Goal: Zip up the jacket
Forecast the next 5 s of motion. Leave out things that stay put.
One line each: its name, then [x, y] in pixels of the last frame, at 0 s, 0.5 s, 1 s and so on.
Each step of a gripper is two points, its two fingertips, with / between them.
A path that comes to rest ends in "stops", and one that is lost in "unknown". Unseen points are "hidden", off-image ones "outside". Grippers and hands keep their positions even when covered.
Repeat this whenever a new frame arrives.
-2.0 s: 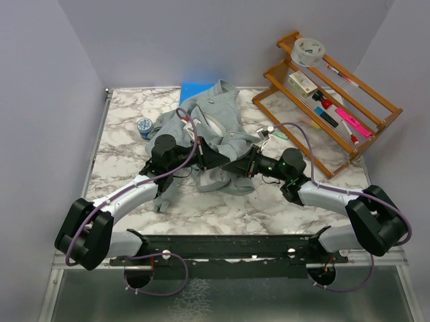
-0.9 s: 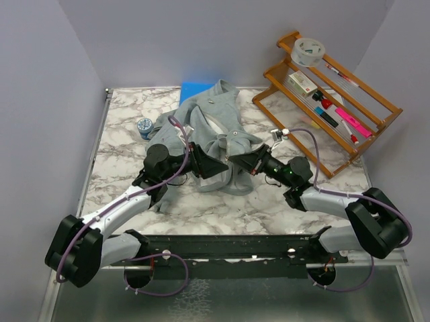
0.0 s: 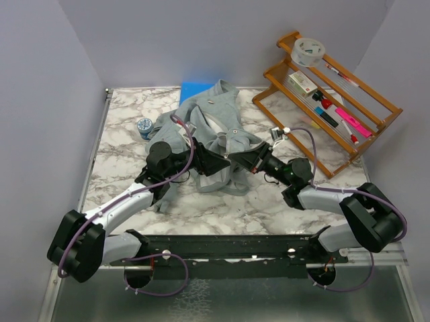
robot's left gripper: [224, 157]/[230, 162] [230, 161]/[230, 161] [233, 166]/[233, 166] [230, 165]/[236, 173] [227, 161]/[234, 168] [230, 163]/[232, 165] [229, 161]/[230, 162] [230, 163]/[230, 163] [230, 165]/[230, 165] [230, 165]/[230, 165] [200, 156]/[212, 156]
robot's right gripper: [228, 155]/[228, 155] [227, 153]/[227, 153] [228, 152]/[228, 152] [230, 154]/[230, 154] [230, 171]/[230, 171] [229, 175]/[229, 175] [229, 181]/[229, 181] [228, 183]/[229, 176] [227, 181]/[227, 179] [227, 181]/[227, 181] [237, 165]/[238, 165]

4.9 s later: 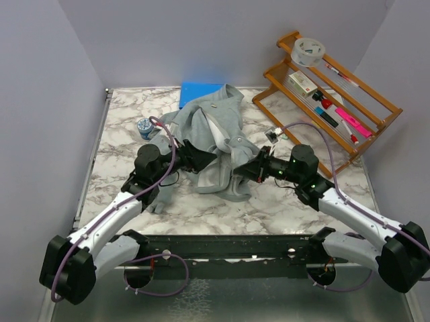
robot's left gripper: [207, 153]/[216, 155] [193, 177]/[210, 176] [201, 170]/[201, 170] [168, 139]/[168, 139] [212, 186]/[212, 186] [222, 197]/[235, 201] [231, 199]/[248, 204] [216, 195]/[233, 195] [224, 197]/[242, 197] [228, 196]/[237, 196] [231, 196]/[232, 196]
robot's right gripper: [235, 169]/[235, 169] [240, 166]/[240, 166] [244, 166]/[244, 166] [250, 162]/[250, 162] [253, 162]/[253, 162] [254, 168]/[255, 168] [255, 170]/[255, 170] [254, 171]/[255, 171] stops

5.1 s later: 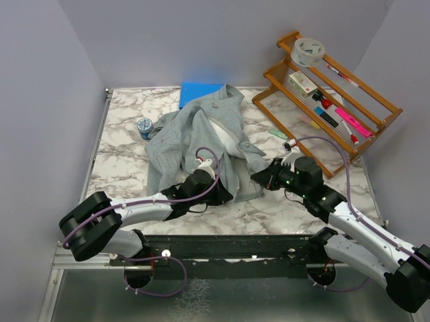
grey zip-up jacket: [202, 144] [202, 144] [202, 144] [203, 143] [204, 142] [204, 143] [204, 144] [203, 151] stops
robot's left gripper: [232, 196]/[233, 196] [231, 199]/[236, 199] [228, 200]/[242, 201] [230, 199]/[247, 201] [232, 194]/[250, 196] [235, 192]/[243, 193] [234, 197]/[236, 198] [221, 199]/[224, 200] [217, 204]/[222, 205] [222, 206]/[227, 208] [225, 207]/[226, 207]
robot's right gripper: [252, 176]/[253, 176] [250, 178]/[250, 178] [251, 179]/[251, 179] [254, 177]/[254, 177] [259, 177]/[259, 177] [260, 179]/[260, 179] [261, 182]/[261, 182] stops

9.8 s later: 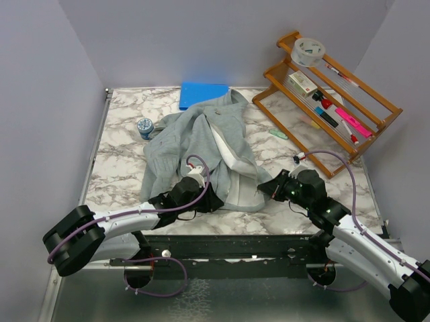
robot's left gripper: [219, 202]/[223, 202] [219, 199]/[221, 199] [213, 200]/[217, 199] [213, 199]/[214, 199] [208, 192]/[209, 191] [219, 165]/[219, 165] [221, 145]/[221, 145] [219, 139]/[219, 139] [216, 129]/[216, 129] stops
robot's right gripper: [260, 186]/[260, 186] [260, 186]/[260, 186] [260, 186]/[260, 186] [260, 186]/[260, 186] [266, 181]/[266, 181] [250, 165]/[250, 165] [238, 152]/[238, 152] [238, 150]/[238, 150] [233, 138]/[233, 138] [227, 134]/[227, 134] [225, 132]/[225, 132]

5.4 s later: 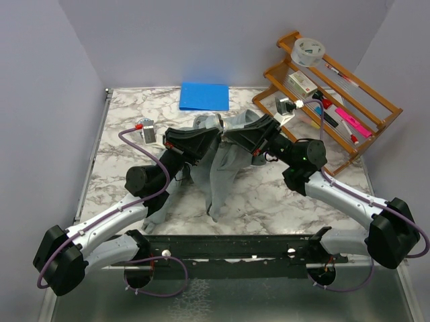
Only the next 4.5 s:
grey zip-up jacket: [204, 160] [204, 160] [204, 160] [204, 160] [205, 161] [207, 163] [209, 171] stops
robot's left gripper: [217, 127]/[217, 127] [217, 129]/[217, 129] [218, 129]/[218, 129] [218, 130]/[218, 130] [222, 131]/[222, 131] [228, 138]/[228, 138] [240, 182]/[240, 182] [242, 197]/[242, 197] [238, 208]/[238, 208] [236, 216]/[236, 216]
robot's right gripper: [225, 132]/[225, 132] [225, 132]/[225, 131] [225, 130]/[225, 130] [225, 129]/[225, 129] [228, 125]/[228, 125] [233, 131]/[233, 131] [241, 171]/[241, 171] [244, 187]/[244, 187] [249, 190]/[252, 190] [257, 169]/[268, 163]

